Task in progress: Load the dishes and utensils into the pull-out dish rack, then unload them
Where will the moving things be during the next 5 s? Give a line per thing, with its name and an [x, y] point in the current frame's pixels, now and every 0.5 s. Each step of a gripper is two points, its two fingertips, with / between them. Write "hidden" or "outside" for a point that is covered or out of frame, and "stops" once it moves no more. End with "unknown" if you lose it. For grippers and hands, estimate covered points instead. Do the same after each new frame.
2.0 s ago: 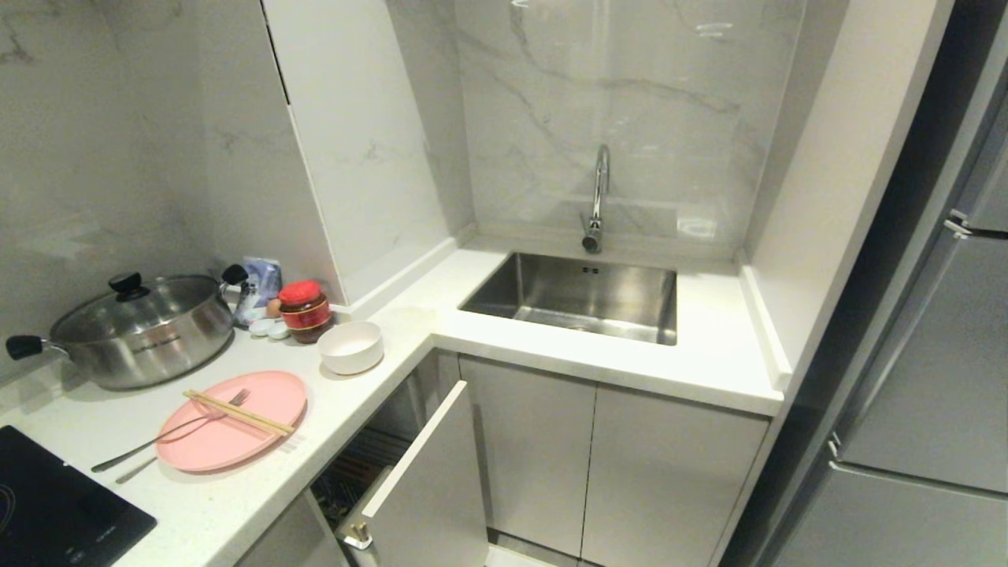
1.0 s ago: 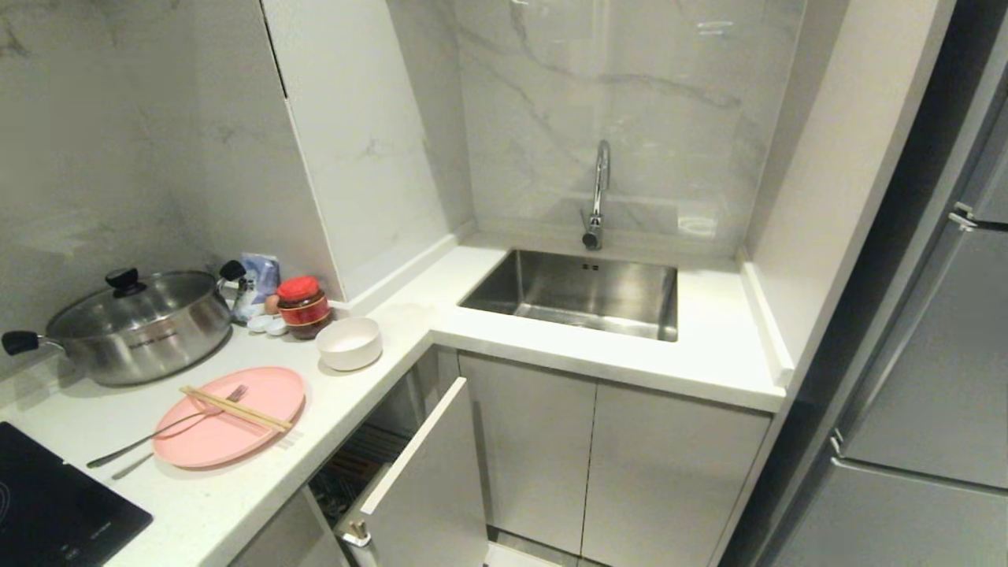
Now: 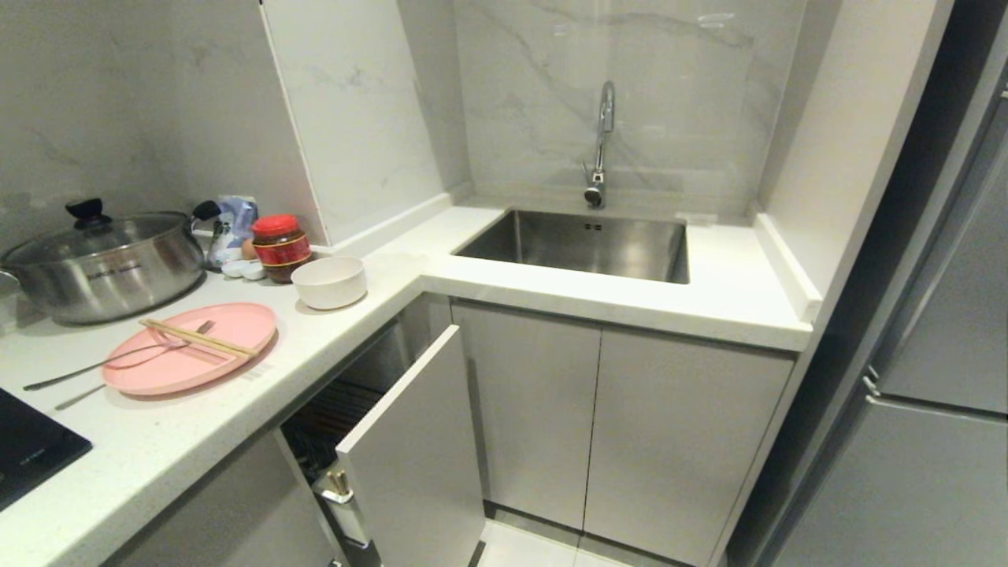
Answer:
pull-out dish rack drawer: [392, 455] [389, 445] [387, 434] stops
pair of wooden chopsticks: [197, 339] [185, 314] [173, 290] [170, 283] [170, 283] [170, 283] [170, 283] [170, 283] [170, 283] hidden hidden
robot's left gripper: outside outside outside outside outside outside outside [89, 97]/[91, 97] [281, 240]/[283, 240] [321, 301]/[322, 302] [343, 339]/[344, 340]

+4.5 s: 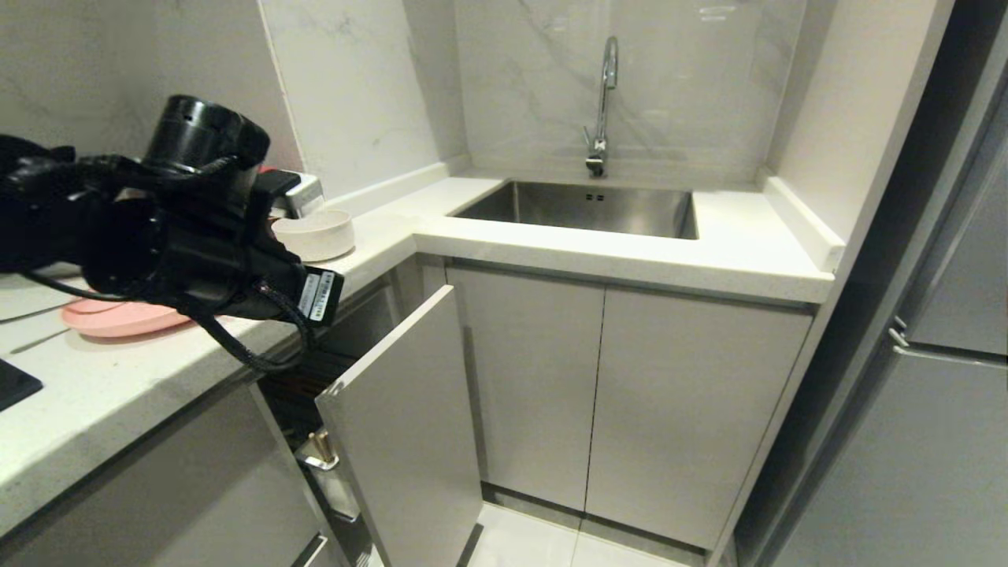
pull-out dish rack drawer: [386, 432] [388, 433] [389, 434] [395, 437] [408, 442] [421, 447] [433, 453] [446, 458] [458, 463] stops
robot's left gripper: [319, 299]/[320, 299] [342, 337]/[343, 338] [351, 356]/[352, 356] [361, 360]/[362, 360] [385, 370]/[386, 370] [418, 384]/[419, 384] [459, 398]/[460, 398] [501, 422]/[502, 422] [547, 436]/[548, 436] [560, 444]/[562, 444] [518, 410]/[519, 410]

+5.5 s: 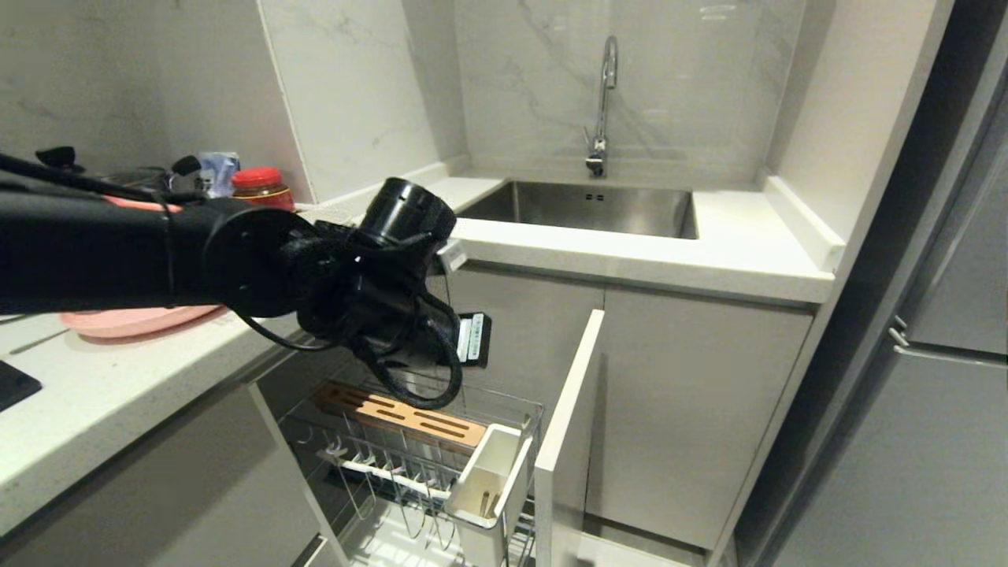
pull-out dish rack drawer: [458, 465] [458, 465] [458, 465] [458, 465] [458, 465] [458, 465] [458, 465] [455, 460] [447, 450] [437, 439] [427, 427]
pair of wooden chopsticks: hidden [170, 283] [170, 283] [170, 283] [170, 283] [170, 283] [170, 283] [149, 276] hidden hidden hidden
robot's left gripper: [475, 354]/[476, 354] [347, 212]/[348, 212] outside outside outside outside stops

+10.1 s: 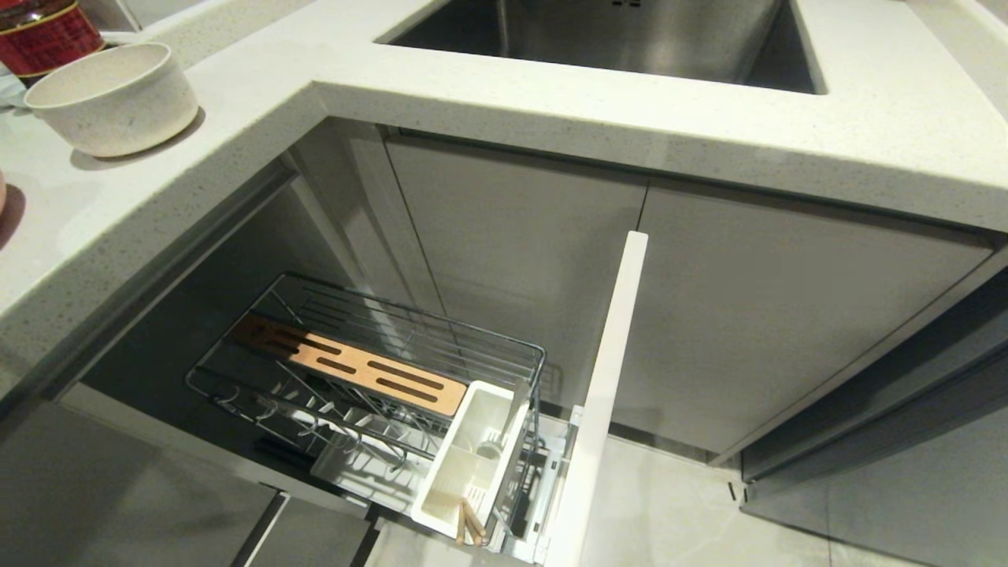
pair of wooden chopsticks: hidden hidden hidden hidden [87, 272] [170, 368] [223, 432] [247, 495] [274, 526] [315, 520] [355, 515]
robot's left gripper: outside outside outside outside [59, 365]/[61, 373] [147, 404]/[151, 412] [227, 450]/[233, 458] [247, 523]/[253, 533] [250, 559]/outside [308, 553]/[313, 563] [351, 530]/[357, 539]

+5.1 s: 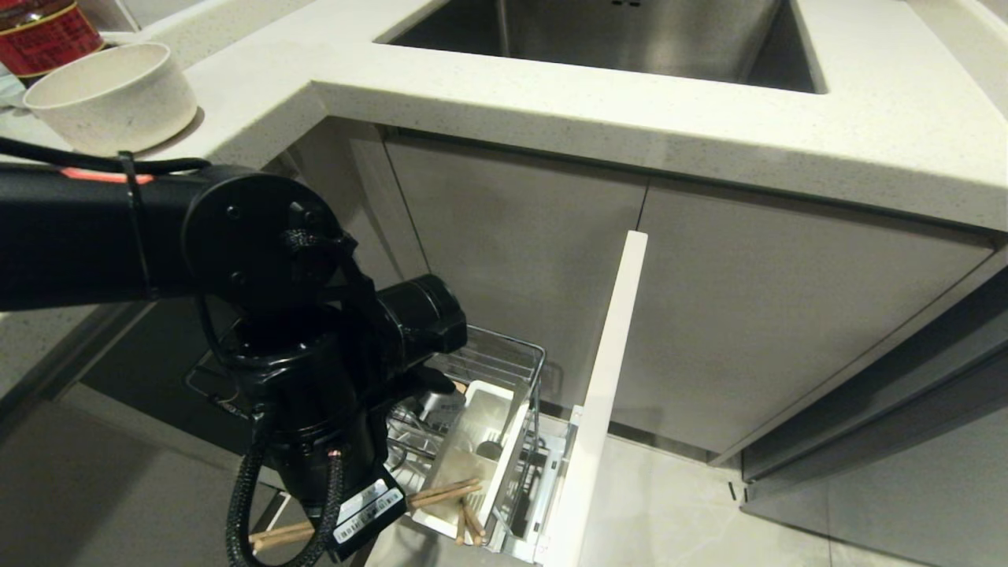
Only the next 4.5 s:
pair of wooden chopsticks: [365, 513] [395, 510] [406, 512] [414, 511] [423, 511] stops
robot's left gripper: [358, 527]/[363, 536] [384, 523]/[390, 531] [401, 521]/[406, 528] [407, 521]/[413, 528] [401, 512]/[425, 541] [388, 493]/[434, 549] [366, 434]/[413, 471] [345, 280]/[347, 280] [72, 42]/[74, 41] outside

